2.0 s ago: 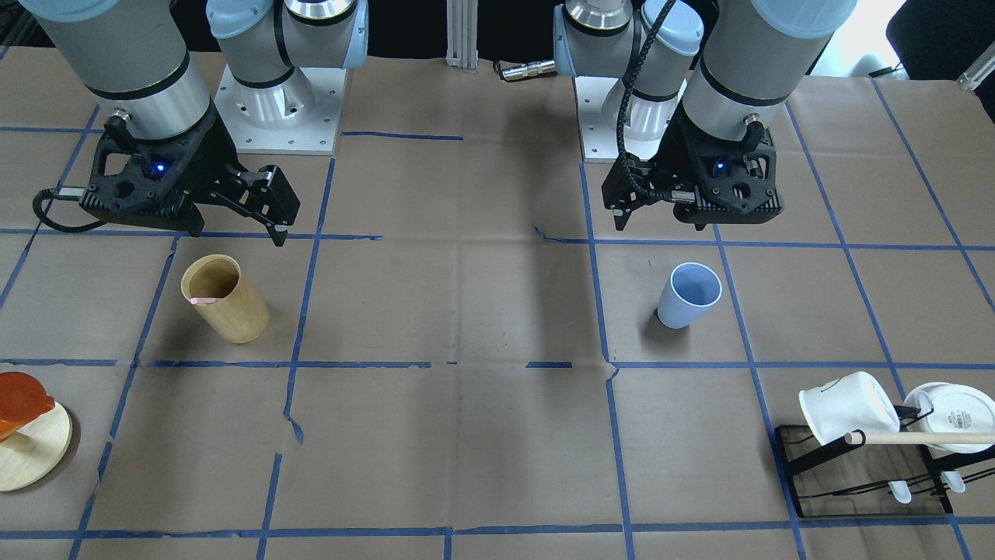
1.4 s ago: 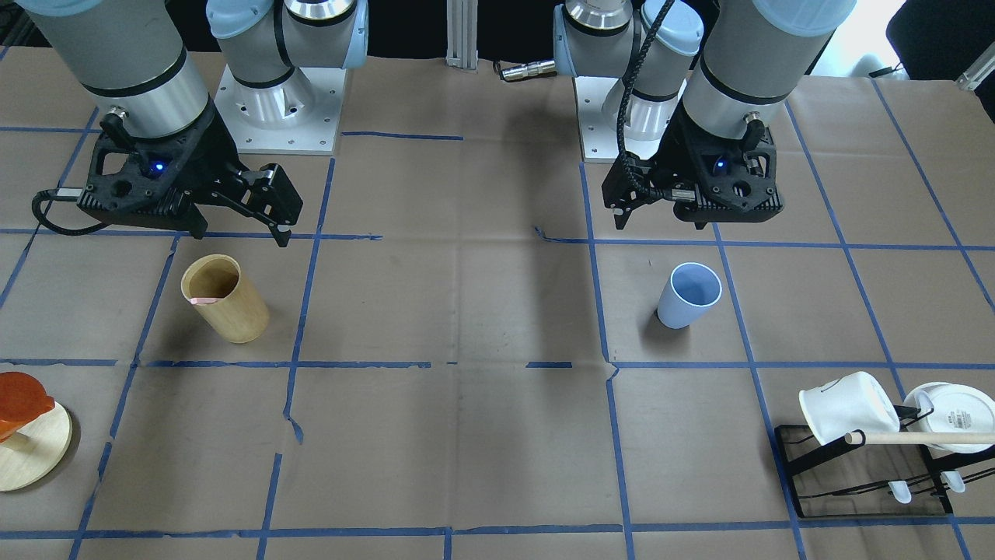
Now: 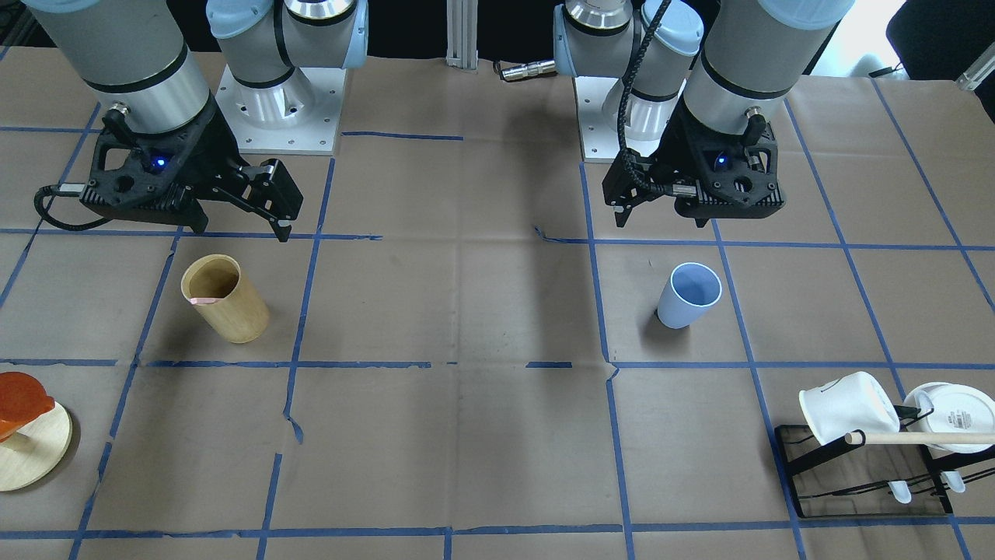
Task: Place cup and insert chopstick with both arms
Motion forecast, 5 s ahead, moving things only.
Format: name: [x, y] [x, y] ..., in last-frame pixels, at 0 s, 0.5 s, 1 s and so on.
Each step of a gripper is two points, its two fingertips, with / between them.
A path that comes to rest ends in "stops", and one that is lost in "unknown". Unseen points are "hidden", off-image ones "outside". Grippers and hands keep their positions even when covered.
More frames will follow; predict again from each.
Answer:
light blue cup: [689, 296] [689, 296] [689, 296] [689, 296] [689, 296] [689, 296] [689, 296] [689, 296] [674, 300] [657, 305] [641, 310]
robot's left gripper: [694, 221]/[622, 221] [694, 219]/[623, 218] [697, 223]/[626, 223] [696, 219]/[625, 219] [695, 220]/[624, 219] [705, 227]/[638, 224] [709, 263]/[650, 260] [695, 285]/[640, 283] [674, 289]/[637, 287] [658, 293]/[654, 293] [635, 301]/[631, 301]

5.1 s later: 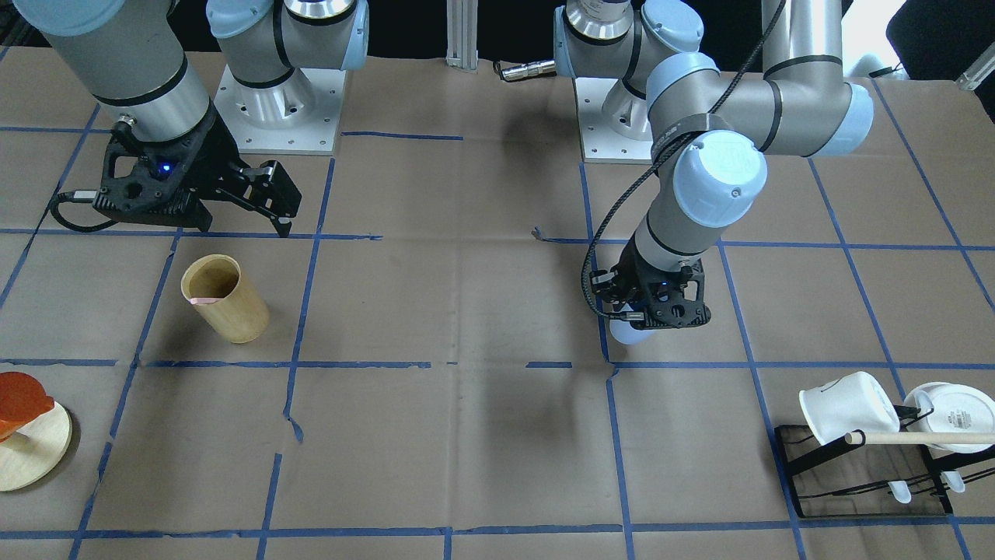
light blue cup: [637, 311] [554, 332] [471, 352] [466, 351] stops
pink chopstick: [211, 303] [211, 303] [211, 303] [211, 303] [211, 303] [211, 303] [211, 303] [211, 303] hidden hidden [185, 294]
robot's left gripper: [620, 305]/[616, 305] [506, 334]/[502, 335] [449, 348]/[445, 348] [443, 348]/[436, 349] [470, 340]/[412, 346] [531, 309]/[460, 312] [602, 262]/[529, 258] [664, 243]/[591, 243] [671, 243]/[598, 243] [669, 252]/[597, 252] [670, 251]/[598, 251]
robot's right gripper: [284, 232]/[211, 226] [275, 233]/[201, 230] [267, 233]/[194, 233] [268, 234]/[195, 235] [248, 267]/[169, 273] [240, 292]/[163, 302] [238, 290]/[164, 299] [231, 296]/[177, 303] [219, 304]/[192, 307] [203, 304]/[195, 305] [169, 296]/[161, 297]

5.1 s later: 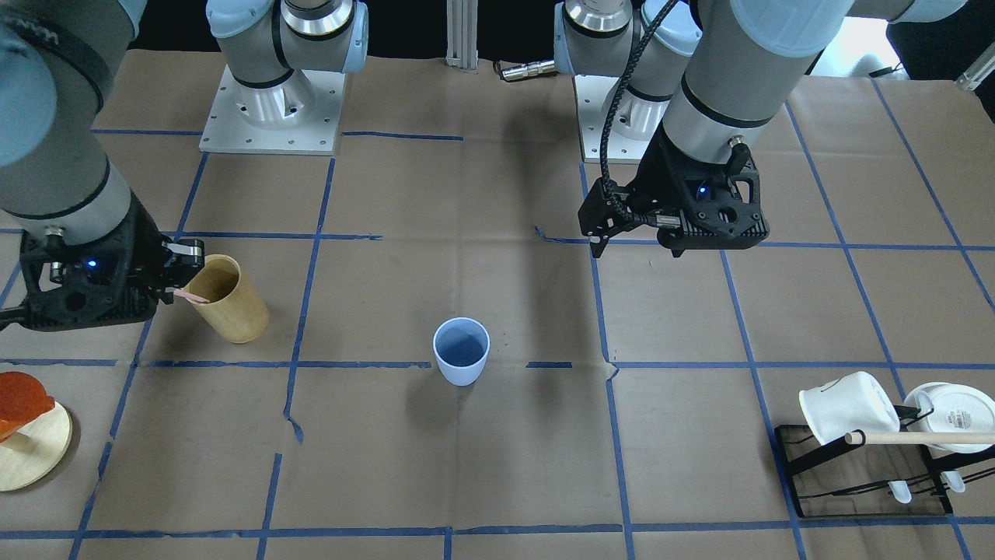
pink chopstick: [185, 294] [275, 304] [366, 315] [442, 323] [442, 318] [443, 314] [444, 317] [441, 342] [438, 358] stops
robot's right gripper: [159, 292]/[150, 293] [202, 259]/[192, 260] [373, 296]/[363, 298] [438, 307]/[430, 308] [438, 297]/[430, 298] [440, 299]/[432, 300] [446, 303]/[428, 305] [470, 295]/[392, 305] [351, 258]/[264, 267] [225, 223]/[138, 221] [224, 217]/[140, 212]

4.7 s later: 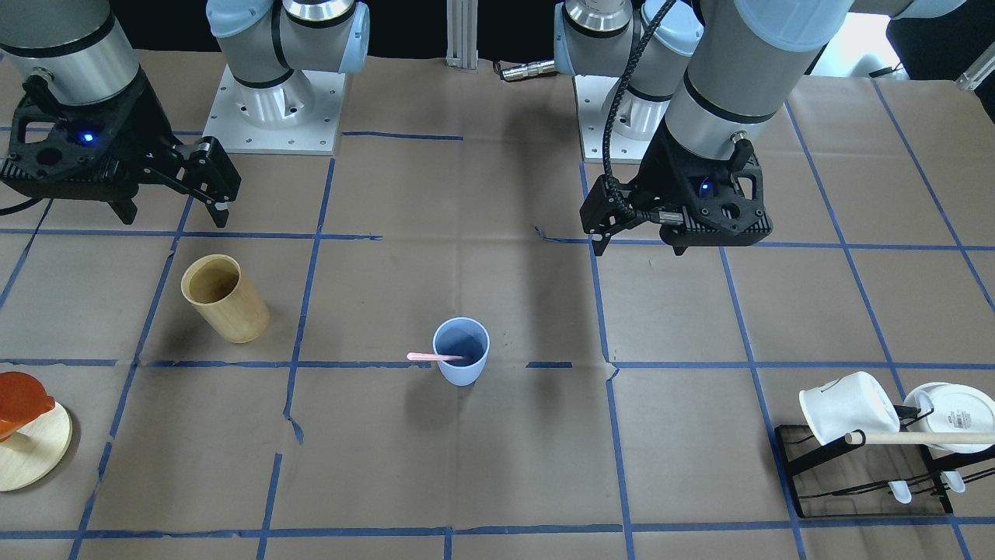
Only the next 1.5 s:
robot's right gripper: [220, 221]/[135, 217] [232, 213]/[149, 209] [263, 204]/[183, 199] [269, 199]/[189, 193]

